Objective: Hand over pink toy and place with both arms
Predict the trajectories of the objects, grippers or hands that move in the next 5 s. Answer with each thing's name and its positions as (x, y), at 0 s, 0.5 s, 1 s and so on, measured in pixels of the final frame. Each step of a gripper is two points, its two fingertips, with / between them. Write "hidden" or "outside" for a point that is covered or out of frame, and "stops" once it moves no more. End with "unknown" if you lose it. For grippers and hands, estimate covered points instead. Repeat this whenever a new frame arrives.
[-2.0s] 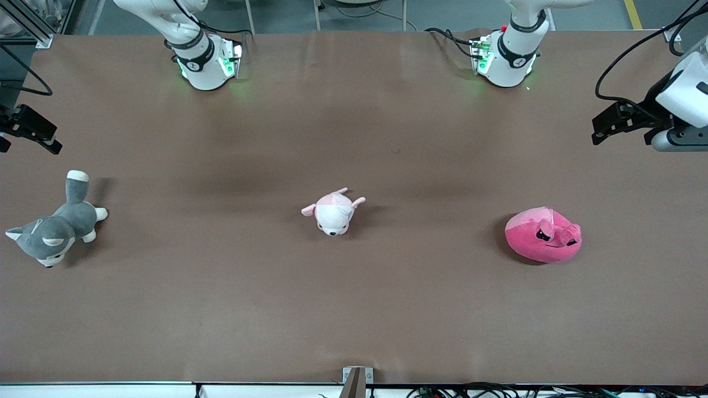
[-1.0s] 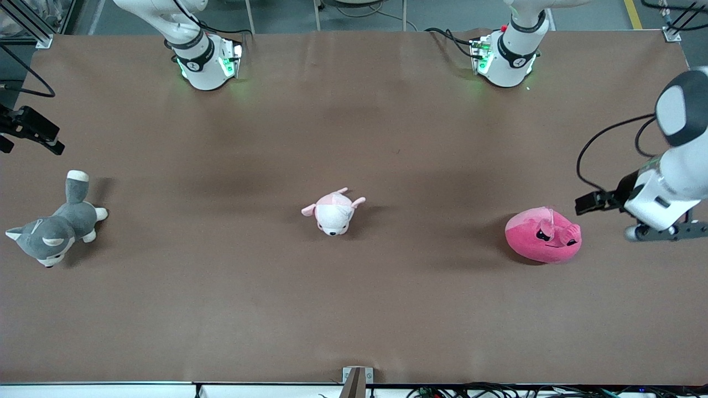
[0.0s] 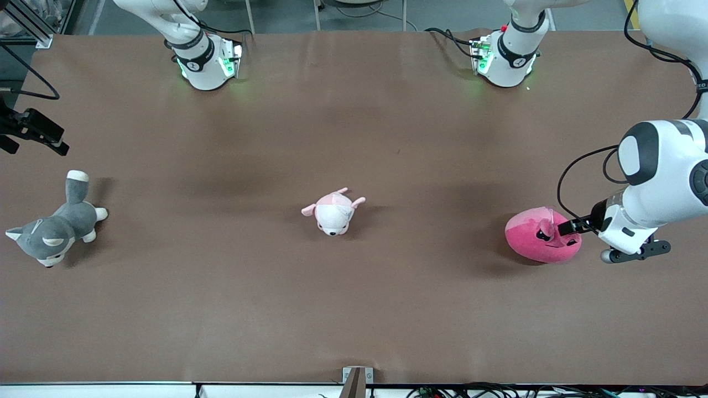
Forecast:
round bright pink plush toy: (543, 234) (543, 234) (540, 234) (532, 230) (493, 218) (444, 200) (395, 181) (345, 169) (325, 166) stops
robot's left gripper: (562, 233)/(590, 226) (562, 238)/(585, 233) (565, 237)/(574, 235) (558, 227)/(561, 226) (519, 207)/(522, 206) (462, 184)/(466, 183) (402, 157)/(406, 157) (355, 149)/(358, 148) (329, 145)/(332, 144) stops
robot's right gripper: (17, 150)/(64, 152) (18, 150)/(65, 152) (21, 150)/(68, 152) (42, 149)/(82, 149) (91, 144)/(121, 139) (165, 126)/(188, 112) (227, 131)/(247, 115) (258, 129)/(278, 117) (270, 140)/(290, 130) (275, 146)/(295, 137) (285, 151)/(305, 143)

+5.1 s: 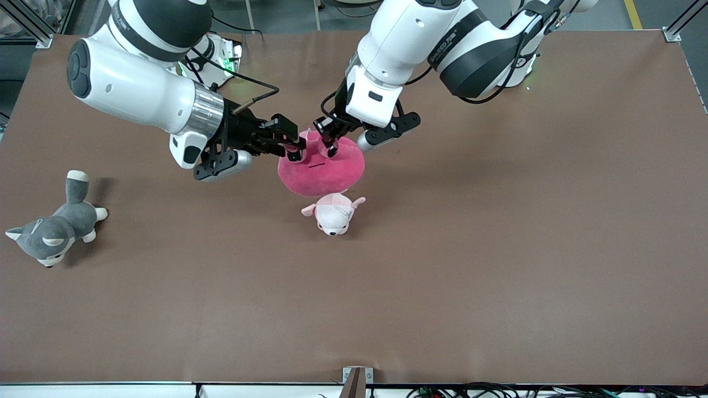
round bright pink plush toy: (321, 166) (317, 165) (293, 176) (270, 192) (226, 210) (193, 221) (192, 217) stops
robot's left gripper: (325, 144)/(329, 142) (324, 145)/(328, 143) (321, 152)/(343, 143) (380, 180)/(415, 164) (485, 213)/(524, 199) (574, 207)/(619, 201) (612, 184)/(662, 181) (606, 170)/(657, 167) (605, 159)/(654, 155) (591, 145)/(639, 141) (579, 139)/(625, 136)
robot's right gripper: (286, 152)/(305, 145) (295, 150)/(298, 149) (291, 151)/(295, 149) (251, 174)/(254, 173) (194, 200)/(197, 200) (169, 210)/(171, 210) (169, 209)/(170, 208) (174, 208)/(175, 208) (173, 207)/(174, 206) (177, 207)/(178, 207) (159, 216)/(166, 214)

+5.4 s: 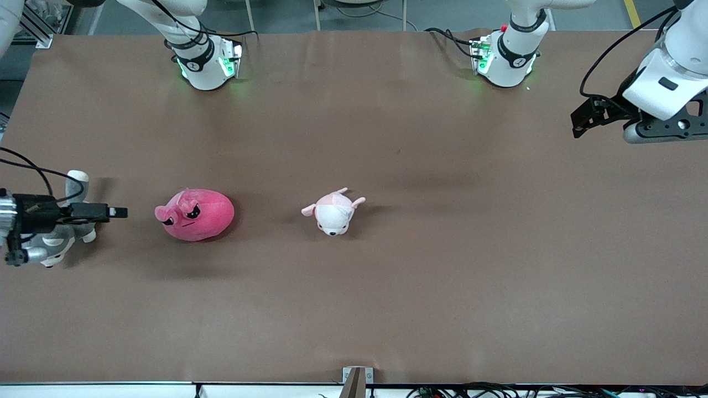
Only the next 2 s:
robot's left gripper: (576, 135)/(622, 132) (573, 133)/(620, 132) (581, 132)/(627, 129) (582, 130)/(629, 127) (593, 129)/(640, 126)
robot's right gripper: (109, 217)/(127, 213) (54, 200)/(93, 198) (0, 172)/(52, 173) (13, 152)/(61, 153) (12, 147)/(60, 149)

